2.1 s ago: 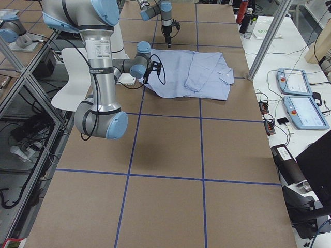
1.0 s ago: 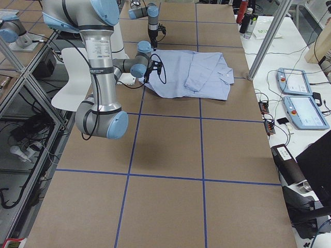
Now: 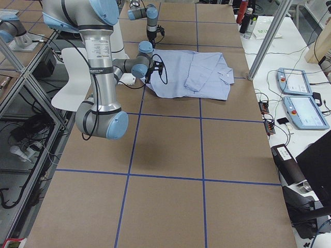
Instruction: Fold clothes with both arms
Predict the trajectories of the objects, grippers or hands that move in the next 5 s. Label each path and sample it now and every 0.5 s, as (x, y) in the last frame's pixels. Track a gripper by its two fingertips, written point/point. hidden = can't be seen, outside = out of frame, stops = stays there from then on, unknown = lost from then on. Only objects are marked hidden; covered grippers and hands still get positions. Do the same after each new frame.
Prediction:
robot's left gripper: (152, 49)/(153, 52) (152, 50)/(152, 50) (151, 45)/(151, 45) (149, 40)/(149, 40) (148, 39)/(148, 39) (148, 40)/(148, 40) (150, 40)/(150, 40) stops
robot's right gripper: (149, 83)/(149, 83) (149, 83)/(149, 83) (149, 82)/(149, 82) (144, 78)/(144, 78) (144, 78)/(144, 78) (146, 81)/(146, 81) (147, 82)/(147, 82) (148, 83)/(148, 83) (149, 84)/(149, 84) stops

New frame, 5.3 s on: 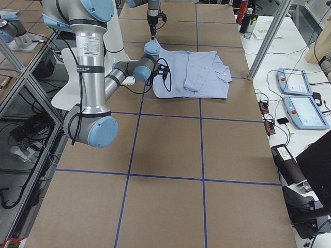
light blue shirt: (188, 73) (190, 73) (193, 73) (197, 73) (202, 73) (204, 73) stops
robot's left gripper: (153, 40)/(153, 40) (154, 39)/(154, 40) (164, 33)/(164, 33) (179, 33)/(180, 33) (194, 29)/(194, 29) (203, 29)/(203, 29) (208, 34)/(208, 34) (213, 39)/(214, 39) (215, 42)/(215, 42) stops
robot's right gripper: (151, 86)/(151, 86) (154, 84)/(154, 84) (162, 81)/(162, 81) (176, 76)/(176, 76) (190, 75)/(190, 75) (201, 75)/(201, 75) (210, 77)/(210, 77) (216, 84)/(216, 84) (216, 88)/(216, 88) (217, 85)/(217, 85) (218, 83)/(217, 84)

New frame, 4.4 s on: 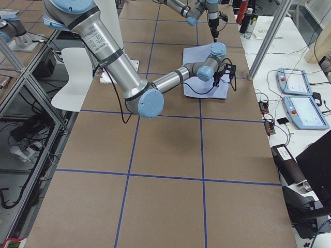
light blue shirt: (206, 72) (206, 73) (206, 74) (205, 74) (205, 74) (205, 74) (205, 75) (202, 77) (187, 87) (167, 91) (164, 92)
robot's left gripper: (215, 42)/(215, 42) (215, 42)/(216, 42) (214, 38)/(217, 41) (213, 36)/(216, 39) (212, 36)/(215, 39) (212, 36)/(215, 39) (213, 35)/(216, 38) (214, 34)/(217, 36) (213, 32)/(216, 35) (211, 30)/(214, 32) (208, 30)/(211, 32)
robot's right gripper: (217, 86)/(217, 86) (218, 83)/(218, 84) (217, 78)/(214, 87) (200, 82)/(198, 93) (190, 87)/(188, 97) (188, 90)/(186, 100) (187, 95)/(187, 96) (180, 95)/(180, 95) (156, 94)/(156, 94) (129, 89)/(129, 89) (127, 88)/(126, 91)

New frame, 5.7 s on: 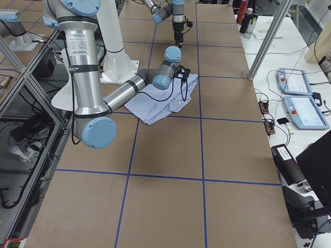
light blue shirt: (163, 93) (163, 93) (163, 93) (163, 93) (164, 92) (165, 91) (172, 87) (180, 83) (187, 80) (191, 78) (191, 78)
robot's left gripper: (178, 46)/(181, 48) (167, 57)/(170, 60) (168, 61)/(171, 64) (169, 63)/(171, 65) (169, 63)/(171, 65) (172, 63)/(172, 63) (187, 58)/(187, 58) (205, 57)/(205, 57) (216, 57)/(216, 58) (220, 58)/(220, 58) (218, 56)/(221, 58)
robot's right gripper: (172, 75)/(166, 87) (183, 71)/(178, 84) (184, 71)/(179, 84) (184, 72)/(179, 85) (185, 73)/(180, 86) (186, 74)/(181, 86) (187, 74)/(183, 87) (188, 75)/(184, 88) (188, 75)/(184, 88) (189, 75)/(185, 88) (188, 77)/(186, 90)

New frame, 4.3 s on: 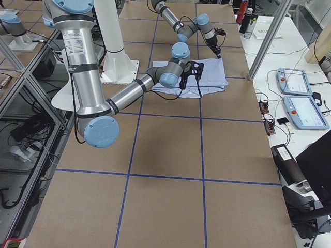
robot's left gripper: (219, 58)/(219, 58) (220, 58)/(221, 59) (215, 54)/(218, 57) (209, 49)/(211, 52) (201, 38)/(202, 42) (196, 35)/(197, 38) (195, 35)/(196, 39) (195, 36)/(196, 40) stops
robot's right gripper: (188, 75)/(185, 88) (189, 76)/(186, 89) (189, 78)/(188, 91) (187, 75)/(187, 85) (186, 71)/(187, 80) (188, 74)/(189, 82) (188, 76)/(190, 83) (187, 79)/(189, 85) (187, 81)/(189, 87) (188, 83)/(190, 88) (187, 89)/(190, 94)

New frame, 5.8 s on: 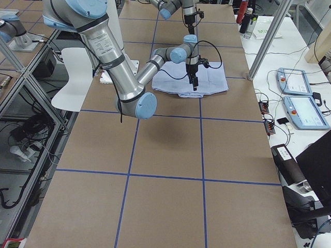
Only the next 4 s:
robot's left gripper: (191, 38)/(193, 41) (180, 42)/(182, 44) (161, 54)/(163, 57) (157, 59)/(160, 63) (157, 61)/(160, 65) (155, 62)/(158, 65) stops
robot's right gripper: (191, 84)/(195, 91) (181, 75)/(184, 84) (174, 70)/(175, 80) (171, 69)/(172, 79) (171, 69)/(172, 79) (171, 69)/(172, 79) (171, 68)/(172, 78) (171, 67)/(172, 77) (166, 64)/(164, 74)

